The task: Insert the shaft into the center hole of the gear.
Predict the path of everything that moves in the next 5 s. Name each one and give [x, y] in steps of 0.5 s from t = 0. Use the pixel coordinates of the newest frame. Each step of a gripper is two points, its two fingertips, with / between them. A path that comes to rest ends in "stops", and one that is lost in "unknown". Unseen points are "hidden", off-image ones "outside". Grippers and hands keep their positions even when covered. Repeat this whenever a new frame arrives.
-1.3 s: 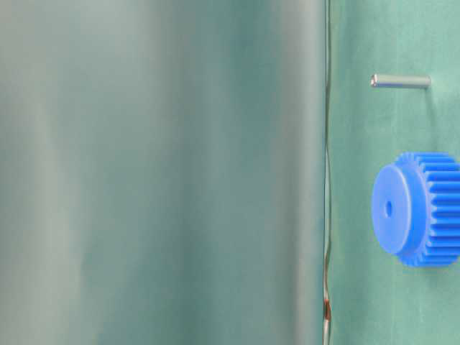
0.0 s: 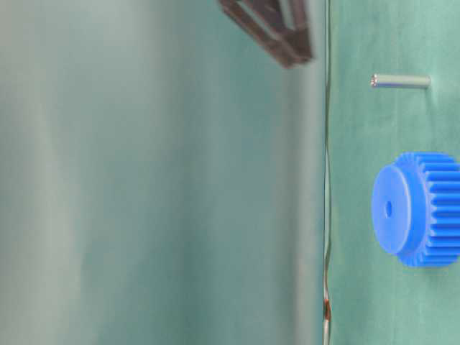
silver metal shaft: [401, 81] [402, 82] [402, 82] [391, 83] [359, 86] [339, 136] [336, 203] [352, 213] [363, 212] [362, 209] [362, 205]
black robot gripper: [308, 60]/[290, 65] [347, 73]/[334, 75] [386, 86]/[378, 85] [374, 87]/[366, 86] [342, 89]/[334, 87] [321, 139]/[314, 137] [317, 206]/[311, 203] [333, 217]/[326, 214] [345, 218]/[338, 214] [344, 214]/[338, 211] [344, 211]/[337, 208]

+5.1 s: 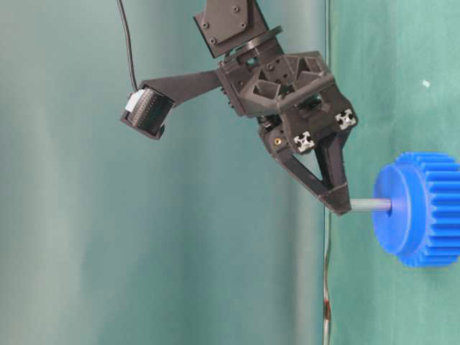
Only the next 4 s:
silver metal shaft: [362, 205] [361, 206] [361, 207] [360, 208] [362, 210] [368, 207] [391, 207] [408, 208] [413, 209]
black robot gripper: [344, 211]/[337, 208] [343, 212]/[336, 209] [342, 213]/[336, 210] [341, 214]/[335, 211] [344, 216]/[337, 212] [349, 211]/[342, 209] [372, 215]/[366, 211] [384, 220]/[375, 211] [380, 224]/[368, 209]

